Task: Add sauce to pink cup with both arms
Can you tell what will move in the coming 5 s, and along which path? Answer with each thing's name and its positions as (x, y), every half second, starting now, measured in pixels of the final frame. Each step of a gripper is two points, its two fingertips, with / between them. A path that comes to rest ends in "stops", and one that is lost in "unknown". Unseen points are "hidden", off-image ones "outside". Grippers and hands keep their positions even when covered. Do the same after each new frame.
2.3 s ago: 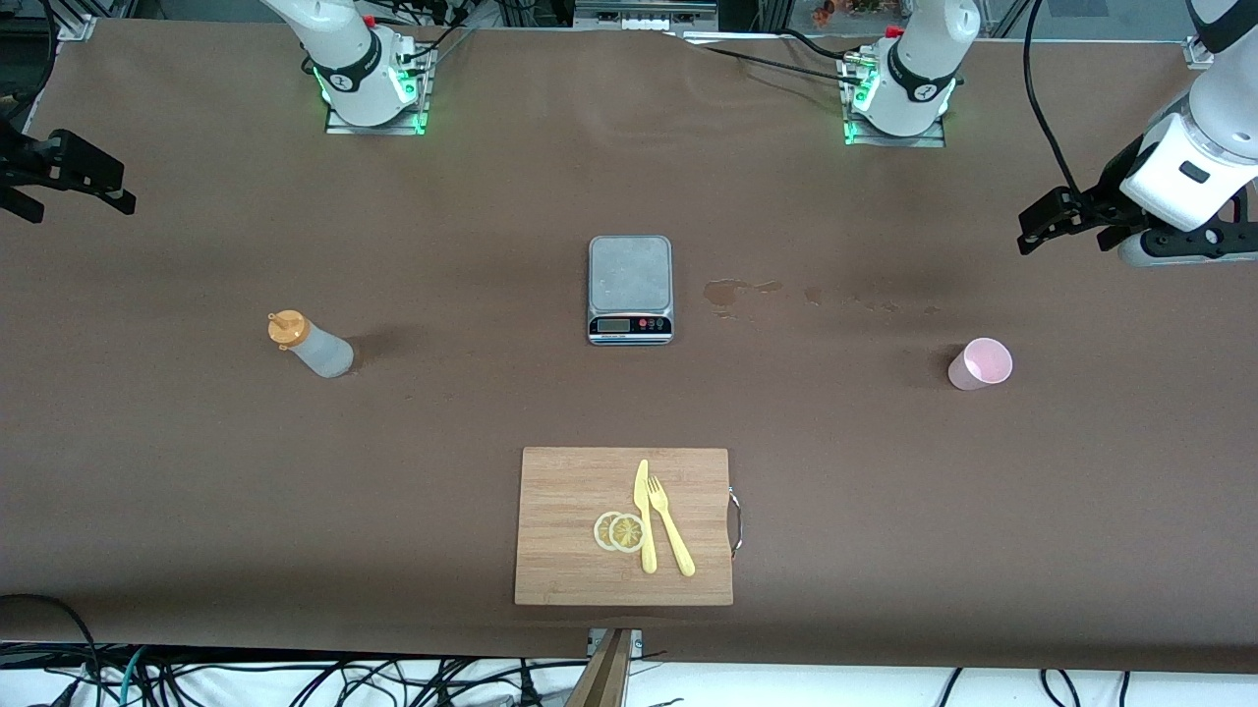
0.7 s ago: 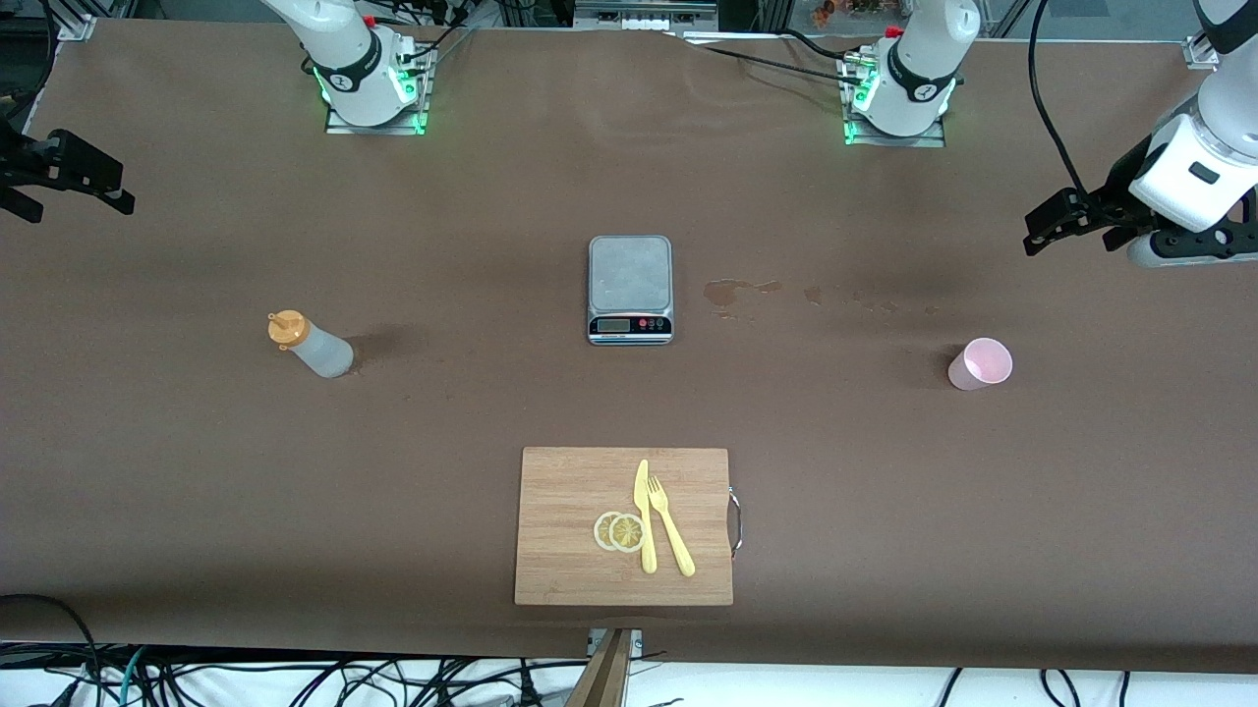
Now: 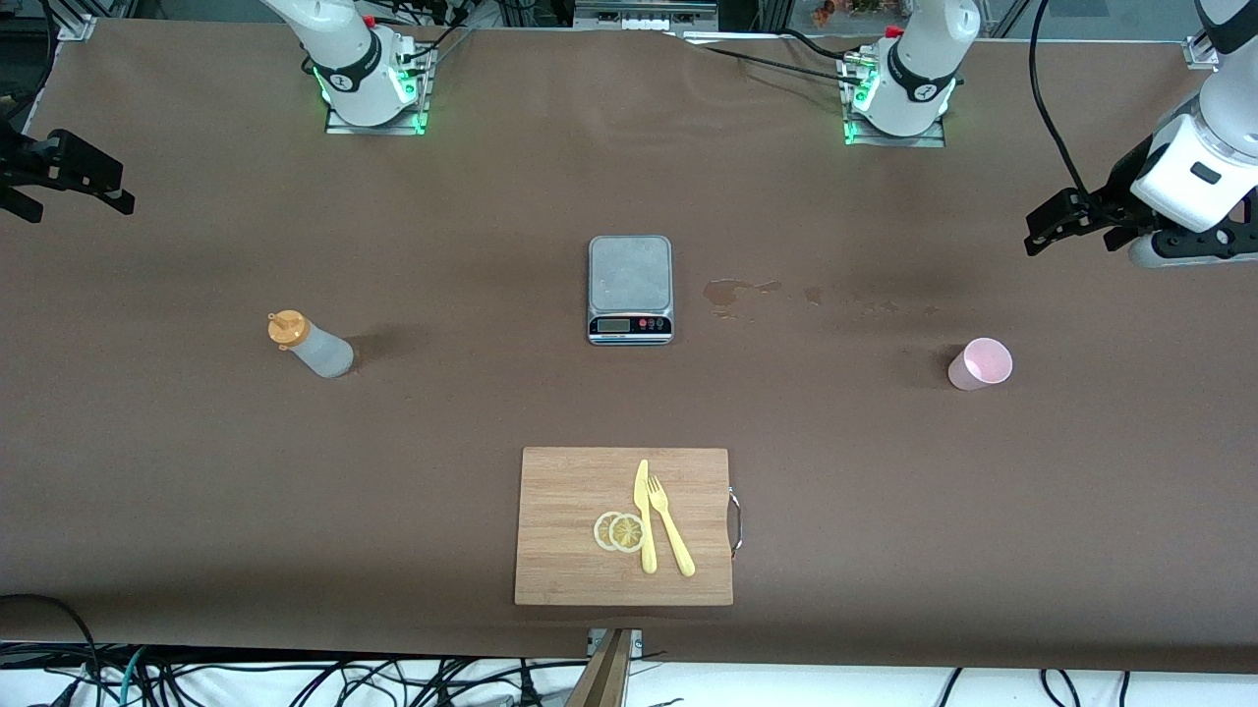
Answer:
pink cup: (981, 363) (981, 363) (981, 363) (981, 363) (981, 363) (981, 363) (983, 363) (990, 358) (966, 345) (860, 327) (728, 287)
robot's left gripper: (1031, 248)/(1104, 243) (1040, 249)/(1113, 243) (1080, 268)/(1147, 254) (1039, 320)/(1094, 304) (1004, 350)/(1053, 340) (983, 359)/(1026, 355) (988, 360)/(998, 359) (1004, 360)/(1005, 360) (986, 343)/(988, 343) (879, 322)/(881, 321) (746, 283)/(748, 283)

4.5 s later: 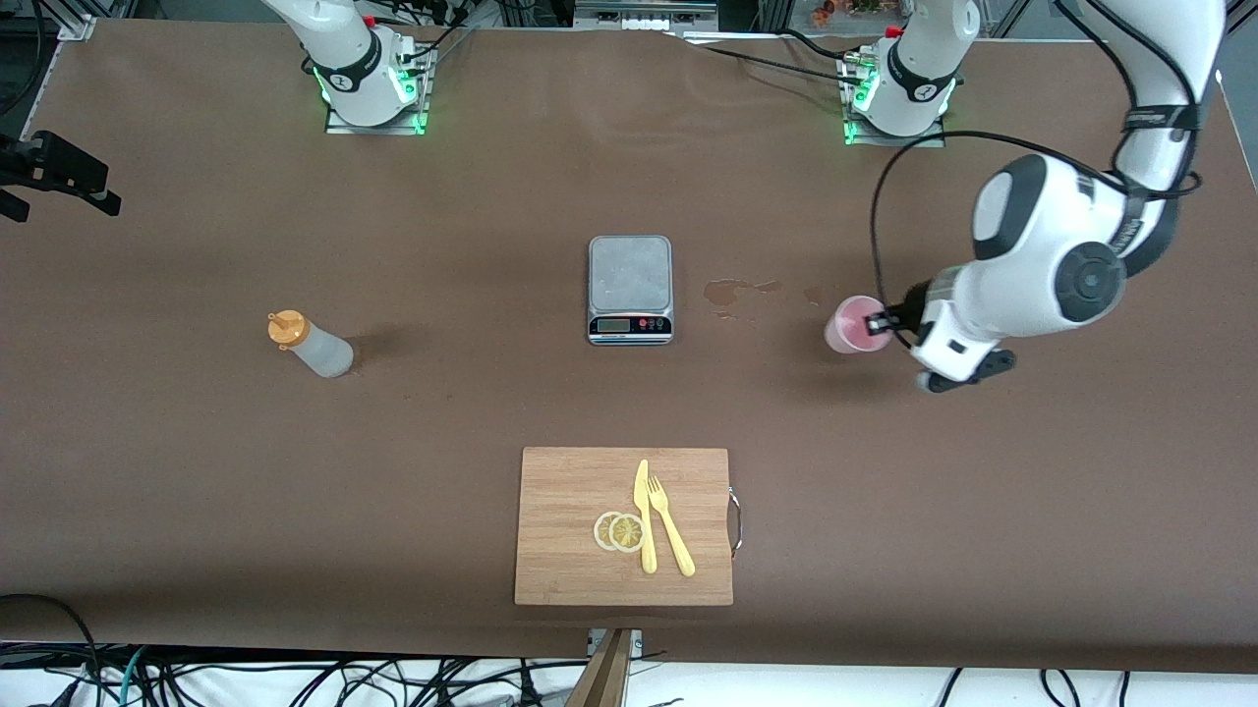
pink cup: (857, 326) (725, 286) (681, 270) (643, 256) stops
sauce bottle with orange cap: (312, 344) (312, 344) (312, 344) (312, 344) (312, 344) (312, 344) (312, 344) (312, 344) (312, 345) (312, 349) (314, 369)
robot's left gripper: (875, 321)/(877, 320) (742, 282)/(744, 281) (653, 243)/(655, 242) (655, 248)/(657, 248) (656, 255)/(658, 255) (642, 249)/(676, 241) (671, 222)/(726, 206) (789, 250)/(843, 218) (953, 290)/(1009, 256) (1014, 263)/(1080, 244) (1020, 284)/(1089, 272)
robot's right gripper: (28, 214)/(114, 209) (31, 222)/(116, 216) (28, 234)/(107, 198) (87, 277)/(130, 219) (168, 317)/(183, 257) (235, 351)/(240, 296) (265, 362)/(269, 309) (286, 369)/(290, 316) (309, 374)/(312, 322) (321, 369)/(323, 330) (325, 377)/(327, 358)

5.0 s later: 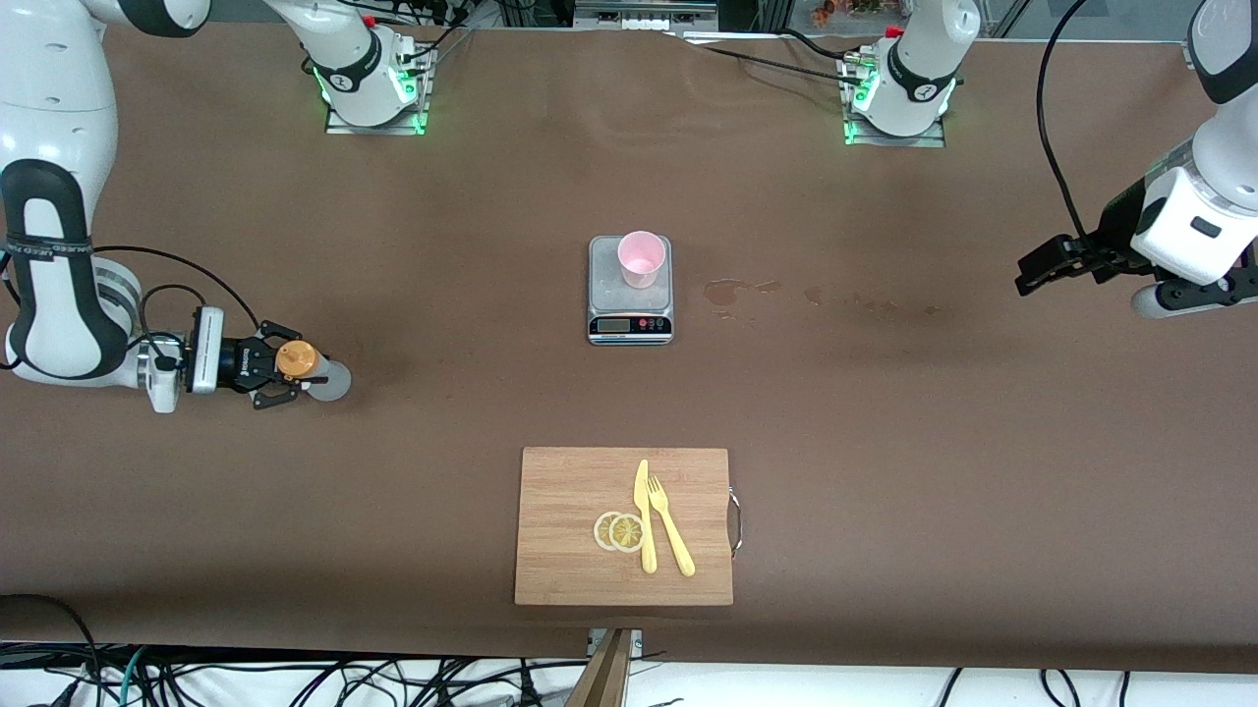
sauce bottle with orange cap: (314, 371) (339, 368) (373, 343) (417, 306) (462, 280) (498, 263) (527, 249) (539, 245) (547, 240) stops
robot's left gripper: (1022, 287)/(1092, 275) (1032, 254)/(1105, 250) (1035, 251)/(1108, 247) (1036, 251)/(1110, 247) (1045, 252)/(1118, 247) (1045, 252)/(1118, 247) stops
robot's right gripper: (326, 379)/(328, 360) (345, 387)/(346, 367) (389, 363)/(389, 343) (417, 322)/(418, 302) (472, 291)/(473, 271) (515, 281)/(516, 262) (528, 264)/(530, 245) (537, 260)/(539, 241) (543, 255)/(545, 237) stops

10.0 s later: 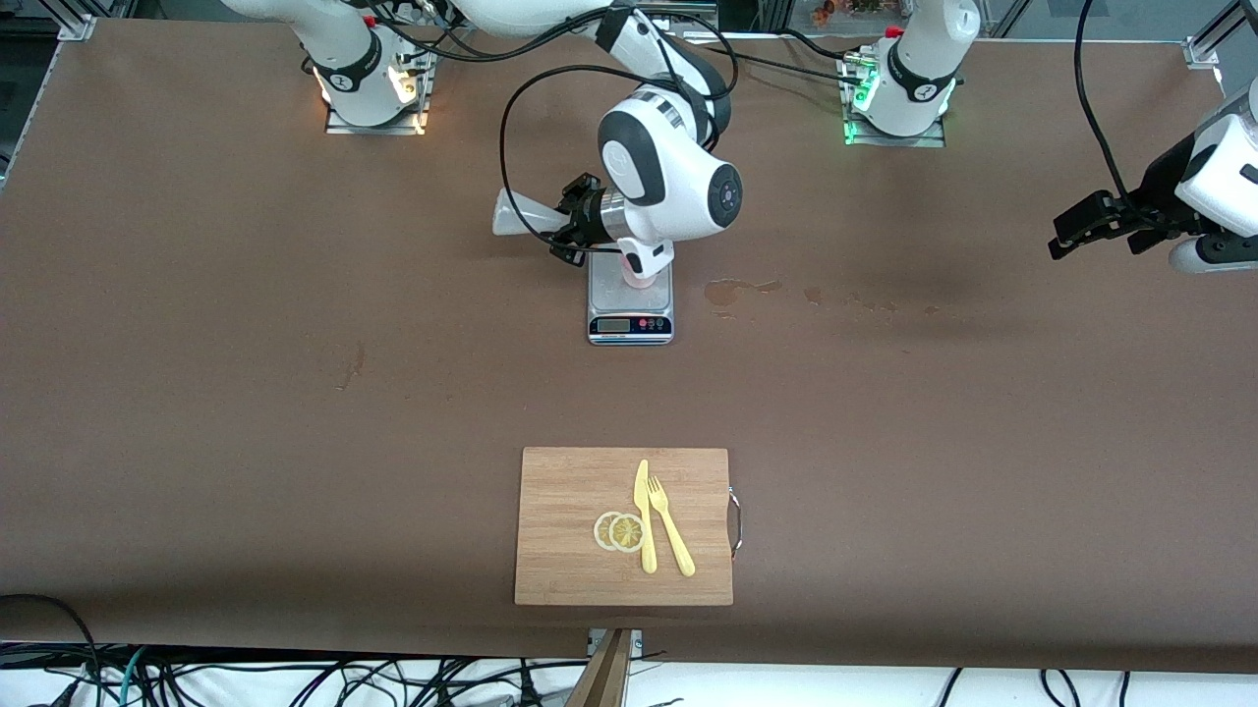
sauce bottle with orange cap: (552, 222) (517, 246) (457, 270) (388, 277) (320, 284) (287, 298) (306, 319) (313, 325) stops
robot's right gripper: (542, 236)/(546, 218) (521, 262)/(528, 242) (460, 284)/(466, 262) (381, 292)/(385, 270) (310, 296)/(311, 273) (294, 307)/(294, 286) (318, 328)/(318, 310) (323, 331)/(324, 313) (324, 338)/(325, 317) (297, 360)/(301, 309) (242, 342)/(245, 290)

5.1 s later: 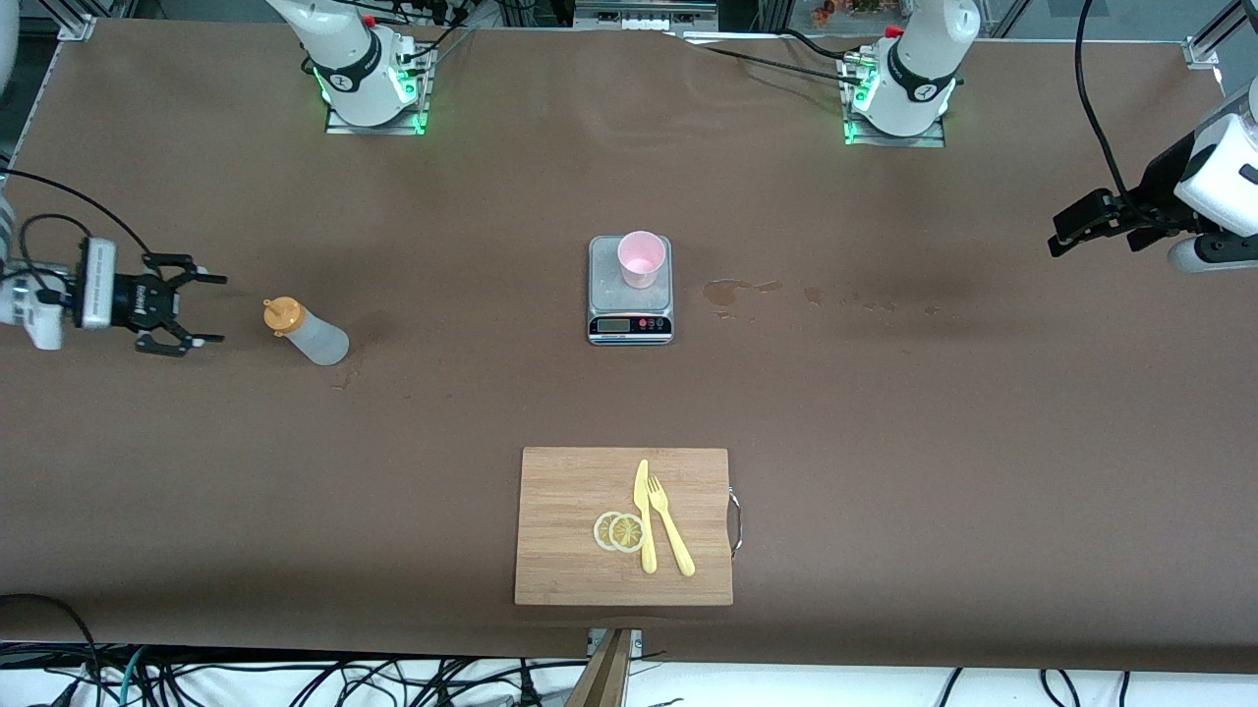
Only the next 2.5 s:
robot's right gripper: (219, 335)/(222, 281) (116, 300)/(133, 237) (71, 287)/(116, 227) (78, 265)/(153, 231) (105, 253)/(185, 235) (95, 248)/(175, 232)

